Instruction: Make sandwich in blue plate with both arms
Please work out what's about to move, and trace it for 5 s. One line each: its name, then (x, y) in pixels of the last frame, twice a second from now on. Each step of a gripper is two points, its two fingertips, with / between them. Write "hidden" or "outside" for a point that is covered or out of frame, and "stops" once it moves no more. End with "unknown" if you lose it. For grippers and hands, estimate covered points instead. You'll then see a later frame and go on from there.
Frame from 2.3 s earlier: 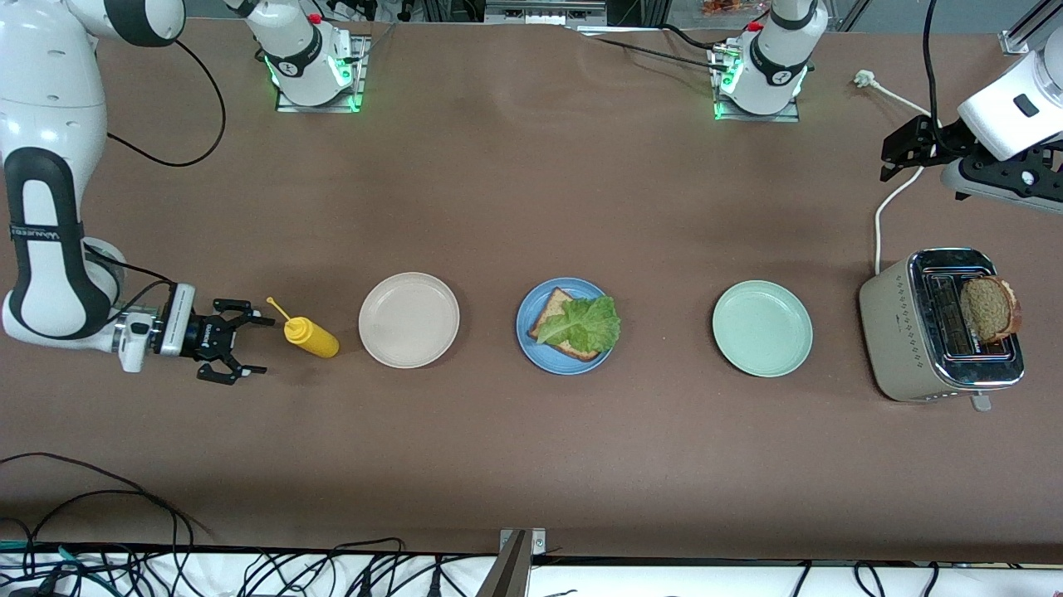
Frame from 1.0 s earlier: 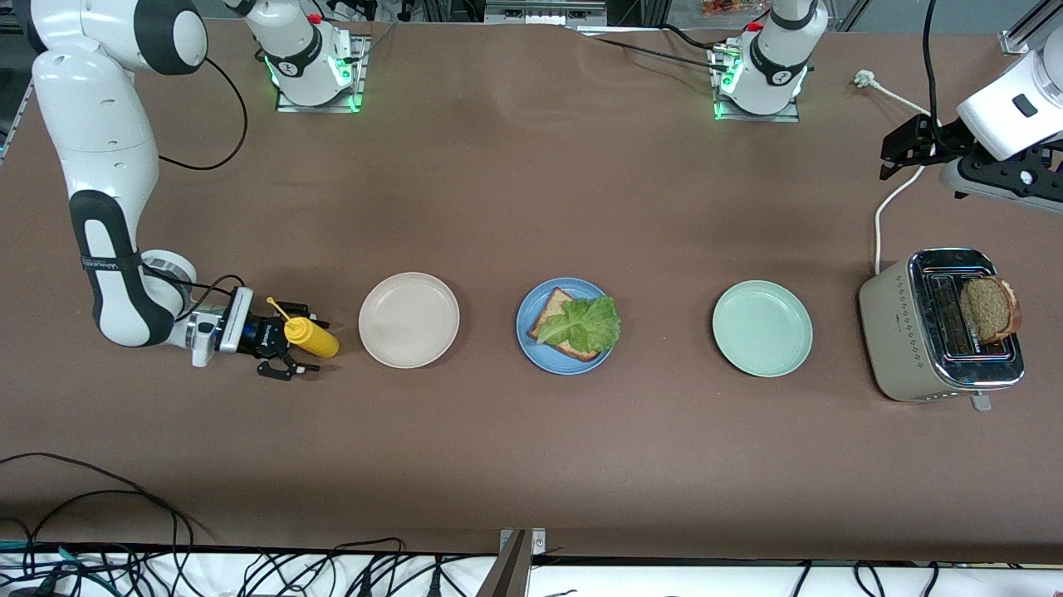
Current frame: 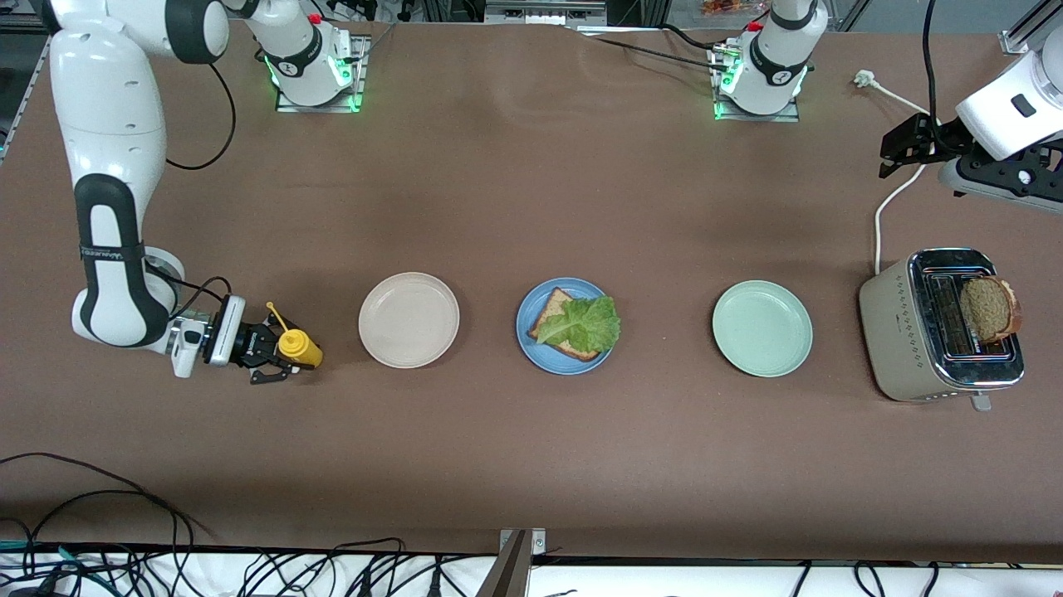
yellow mustard bottle: (299, 347) (318, 349) (353, 355) (412, 346) (427, 316) (450, 274) (448, 277) (444, 283) (424, 326) (360, 354) (327, 351)
robot's right gripper: (314, 366)/(318, 348) (320, 356)/(322, 343) (337, 354)/(342, 341) (379, 335)/(387, 323) (395, 309)/(402, 298) (413, 272)/(418, 261) (414, 273)/(417, 263) (409, 282)/(414, 271) (401, 318)/(407, 306) (357, 352)/(361, 338) (300, 346)/(300, 332)

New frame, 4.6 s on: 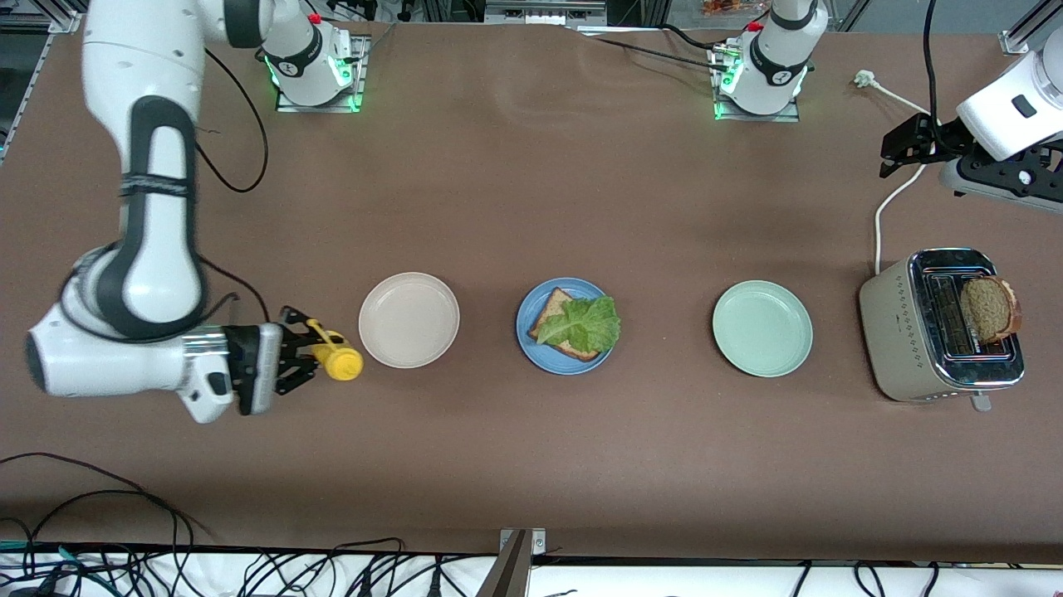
yellow mustard bottle: (335, 358) (324, 349) (313, 339) (305, 332) (311, 336) stops
robot's left gripper: (885, 171)/(954, 188) (891, 172)/(960, 188) (891, 172)/(960, 188) (906, 174)/(975, 189) (915, 180)/(983, 192) (912, 180)/(980, 193) (912, 180)/(980, 193) (950, 202)/(1017, 209) (981, 241)/(1046, 242) (1000, 264)/outside (1005, 291)/(1060, 292)
robot's right gripper: (341, 354)/(344, 340) (294, 342)/(293, 328) (313, 339)/(311, 326) (331, 345)/(330, 333) (333, 349)/(332, 337) (329, 362)/(327, 329) (282, 367)/(280, 323) (203, 353)/(209, 305) (159, 331)/(186, 290) (128, 286)/(176, 260) (125, 245)/(184, 226)

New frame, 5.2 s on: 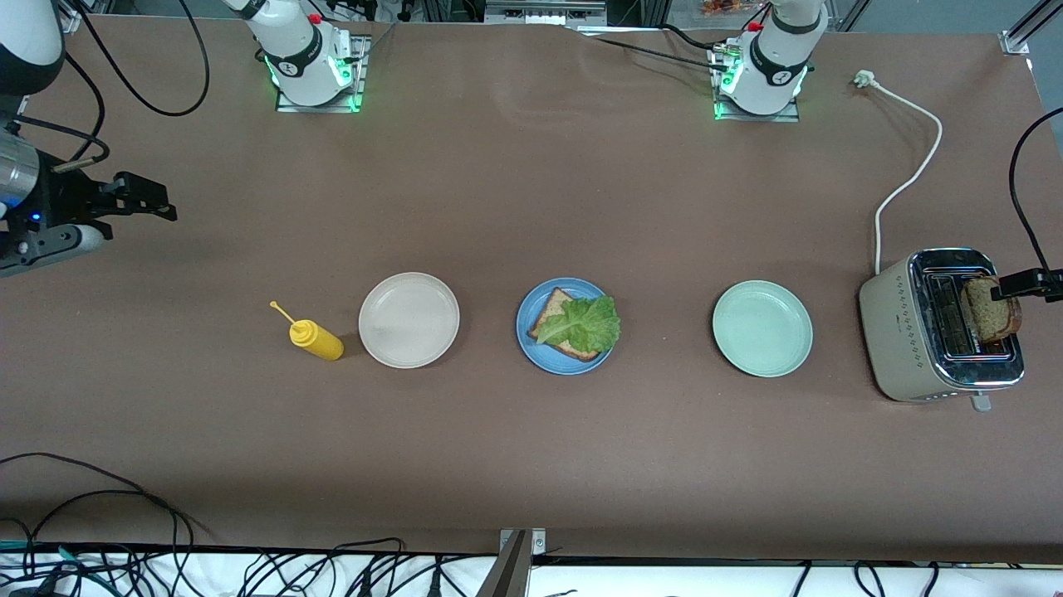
toasted bread slice: (987, 310) (994, 301) (1002, 291) (1007, 281) (914, 267) (802, 254) (670, 262) (584, 288) (562, 304) (560, 311) (561, 315)
robot's left gripper: (996, 295)/(1046, 296) (987, 307)/(1012, 308) (1003, 303)/(1011, 303) (1035, 271)/(1042, 272) (963, 253)/(970, 255) (826, 245)/(831, 248) (675, 256)/(678, 260) (594, 288)/(597, 291) (578, 304)/(581, 306) (577, 308)/(585, 318) (598, 309)/(621, 339)
robot's right gripper: (113, 233)/(172, 215) (89, 231)/(152, 217) (86, 226)/(151, 217) (56, 221)/(123, 216) (48, 230)/(117, 224) (47, 231)/(116, 225) stops

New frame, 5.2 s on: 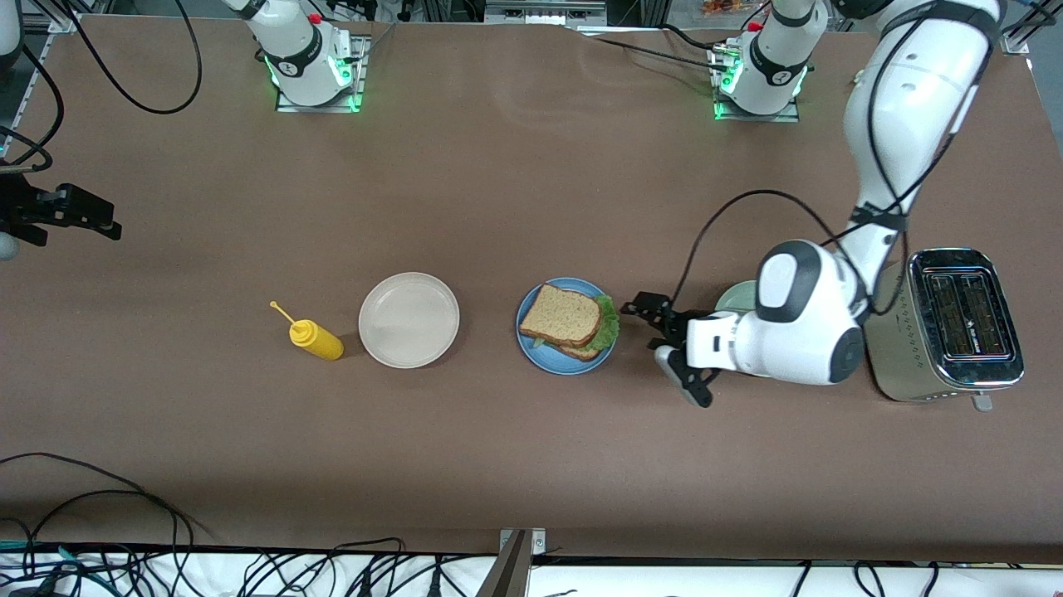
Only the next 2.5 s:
robot's left gripper: (626, 308)/(651, 341) (728, 300)/(761, 339) (805, 271)/(851, 313) (882, 222)/(949, 259) (871, 194)/(940, 219) (884, 188)/(953, 210)
robot's right gripper: (46, 239)/(115, 234) (46, 240)/(116, 234) (56, 247)/(125, 241) (78, 252)/(147, 242) (67, 249)/(137, 242) (67, 249)/(136, 241)

